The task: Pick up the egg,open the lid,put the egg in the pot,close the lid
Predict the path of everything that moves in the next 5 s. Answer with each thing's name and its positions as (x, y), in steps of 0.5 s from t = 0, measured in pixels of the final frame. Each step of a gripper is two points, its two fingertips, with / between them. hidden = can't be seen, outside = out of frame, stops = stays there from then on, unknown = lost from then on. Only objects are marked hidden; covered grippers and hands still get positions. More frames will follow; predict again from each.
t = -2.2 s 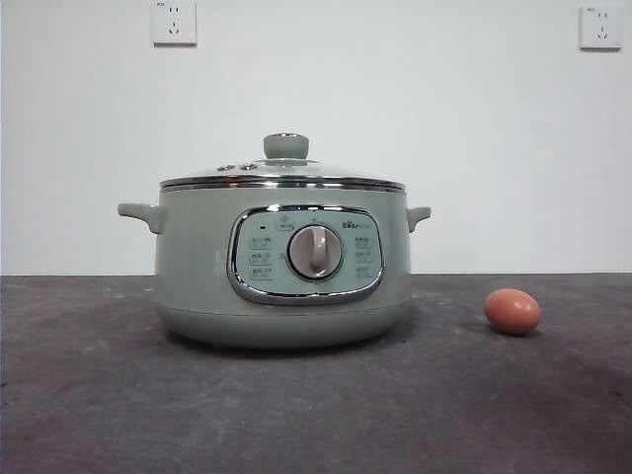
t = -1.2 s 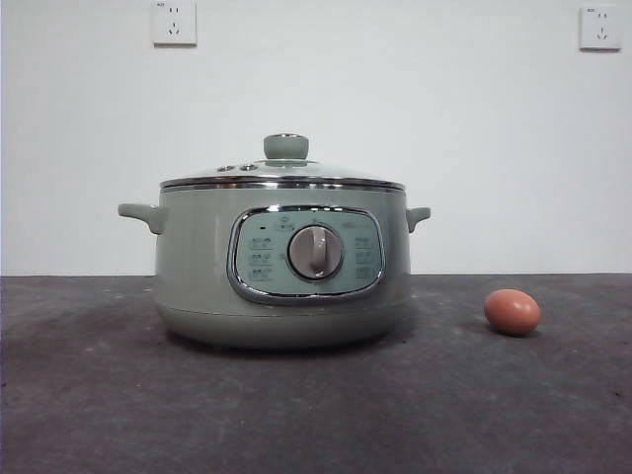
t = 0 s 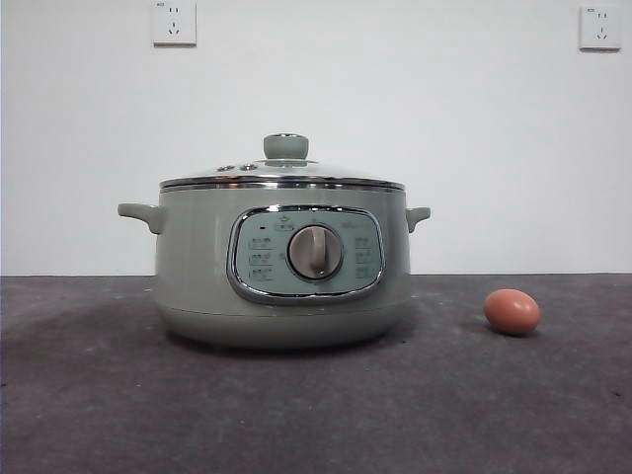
glass pot lid with knob: (283, 171) (283, 171) (283, 171) (283, 171) (283, 171) (283, 171) (283, 171) (284, 165) (269, 108) (234, 17) hidden
left gripper: outside outside outside outside (253, 134)/(311, 115) (263, 156)/(312, 143) (270, 150)/(307, 145) (271, 143)/(308, 137) (274, 128)/(310, 122) outside outside
right gripper: outside outside outside outside outside outside outside outside outside (535, 94)/(601, 113) (465, 257)/(544, 265)

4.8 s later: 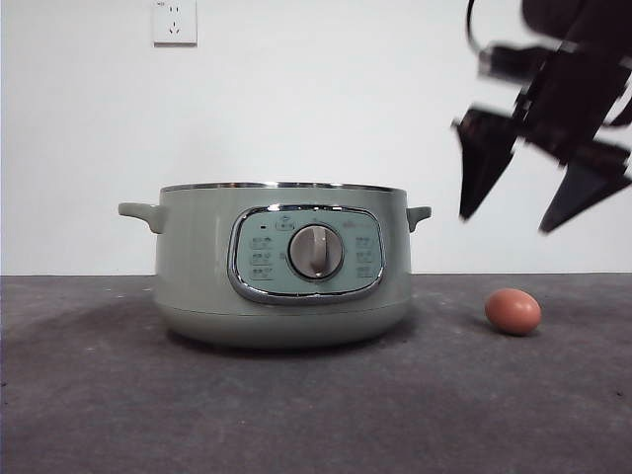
brown egg: (512, 311) (512, 311) (513, 293) (481, 210) (334, 156) hidden hidden hidden hidden hidden hidden
glass pot lid with knob: hidden hidden hidden hidden hidden hidden hidden hidden (126, 5) (190, 62) (249, 115)
left gripper: outside outside outside outside outside outside outside outside outside (214, 63)/(262, 55) (234, 83)/(277, 74)
right gripper: (464, 219)/(543, 232) (470, 306)/(543, 306) (489, 295)/(532, 291) (458, 210)/(501, 208) (312, 154)/(353, 156) (262, 198)/(302, 202) (269, 246)/(313, 249) (281, 96)/(338, 111) outside outside outside

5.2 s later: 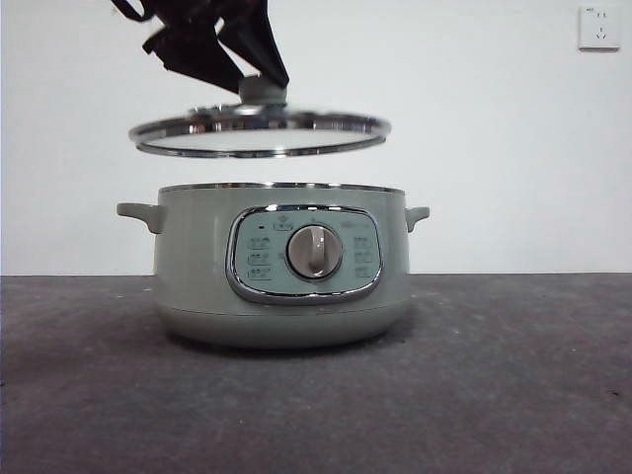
glass pot lid with knob: (260, 125) (275, 161) (284, 169) stops
left gripper: (246, 95)/(285, 86) (260, 135)/(298, 129) (270, 147)/(308, 140) (269, 150)/(308, 144) (268, 156)/(313, 149) (231, 45)/(275, 24) outside outside outside outside outside

